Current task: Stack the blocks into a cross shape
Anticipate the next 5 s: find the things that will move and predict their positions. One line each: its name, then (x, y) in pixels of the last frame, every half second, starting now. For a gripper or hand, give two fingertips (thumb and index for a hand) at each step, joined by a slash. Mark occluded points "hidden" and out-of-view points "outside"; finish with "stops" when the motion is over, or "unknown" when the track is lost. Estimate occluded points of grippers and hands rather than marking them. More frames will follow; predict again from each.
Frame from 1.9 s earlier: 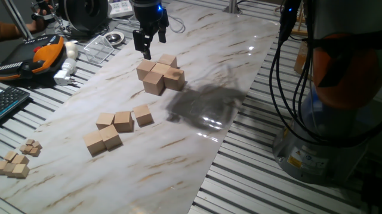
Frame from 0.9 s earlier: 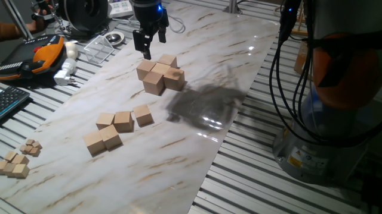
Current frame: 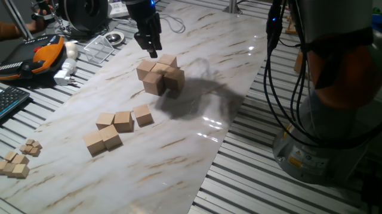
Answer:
human hand: (40, 12)/(46, 7) (39, 11)/(45, 6) (36, 10)/(42, 6) outside outside (20, 3)/(26, 1) (22, 8)/(27, 4) (22, 10)/(29, 5) (24, 11)/(31, 6) stops
gripper: (154, 56)/(159, 49) (156, 53)/(157, 52) (157, 53)/(157, 53) (156, 53)/(156, 53) (156, 54)/(156, 54) (147, 78)/(153, 72) (135, 101)/(149, 89) (127, 119)/(149, 105) (131, 123)/(151, 109) (133, 119)/(152, 105) (133, 119)/(152, 105)

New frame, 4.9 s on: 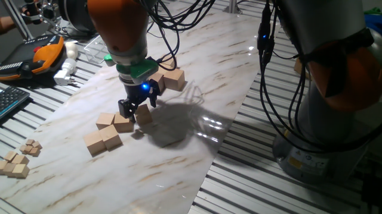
wooden cube: (143, 115) (143, 115) (143, 115) (141, 114) (138, 103) (140, 89) (143, 73) (146, 63) (149, 60) (153, 58) (157, 54)
human hand: (25, 11)/(32, 7) (25, 11)/(32, 7) (25, 11)/(32, 7) (24, 10)/(31, 6) (19, 5)/(26, 2) (17, 3)/(23, 1) outside outside outside outside outside
gripper: (132, 119)/(152, 105) (134, 119)/(153, 105) (136, 119)/(150, 108) (136, 118)/(147, 109) (134, 109)/(144, 99) (138, 92)/(146, 82) (142, 74)/(148, 65) (150, 63)/(154, 55) (151, 65)/(155, 55) (156, 58)/(159, 49) (163, 52)/(165, 44)

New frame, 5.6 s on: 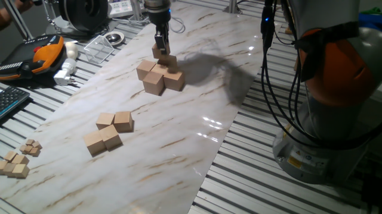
gripper: (164, 53)/(166, 46) (166, 56)/(168, 48) (167, 57)/(169, 49) (167, 57)/(170, 49) (167, 58)/(170, 50) (167, 58)/(170, 50) (167, 57)/(170, 50) (167, 57)/(170, 49) (165, 56)/(170, 46) (157, 51)/(164, 41) (151, 54)/(161, 44)

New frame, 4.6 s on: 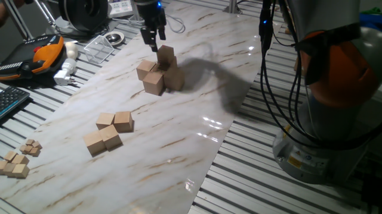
human hand: outside outside outside outside outside outside (14, 5)/(21, 2) (16, 6)/(23, 3) (18, 8)/(25, 4) (20, 10)/(27, 5) (21, 10)/(28, 5)
gripper: (156, 50)/(163, 40) (150, 56)/(161, 45) (146, 69)/(159, 58) (145, 72)/(154, 64) (137, 77)/(147, 67) (126, 90)/(135, 77) (119, 109)/(127, 95) (119, 116)/(126, 102) (121, 121)/(127, 107) stops

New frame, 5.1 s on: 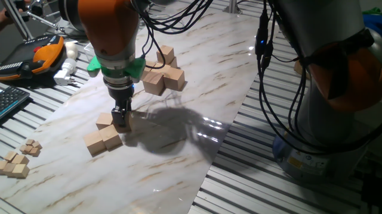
wooden cube: (123, 122) (122, 114) (124, 102) (131, 83) (142, 72) (155, 69) (162, 66) (170, 64) (170, 64) (167, 64) (165, 63)
human hand: (21, 10)/(28, 5) (15, 6)/(22, 3) (12, 3)/(19, 1) outside outside outside outside outside outside outside outside
gripper: (121, 124)/(127, 110) (122, 123)/(126, 112) (121, 107)/(127, 97) (127, 85)/(135, 76) (138, 73)/(147, 65) (152, 68)/(160, 60) (164, 63)/(171, 55) (168, 64)/(174, 56) (168, 65)/(174, 58) (164, 66)/(172, 59) (158, 63)/(167, 57)

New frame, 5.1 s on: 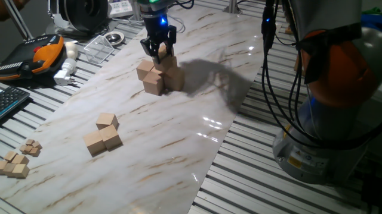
gripper: (158, 63)/(168, 57) (156, 62)/(167, 57) (155, 61)/(168, 57) (152, 61)/(165, 58) (151, 59)/(164, 59) (151, 58)/(164, 59) (151, 58)/(164, 61) stops

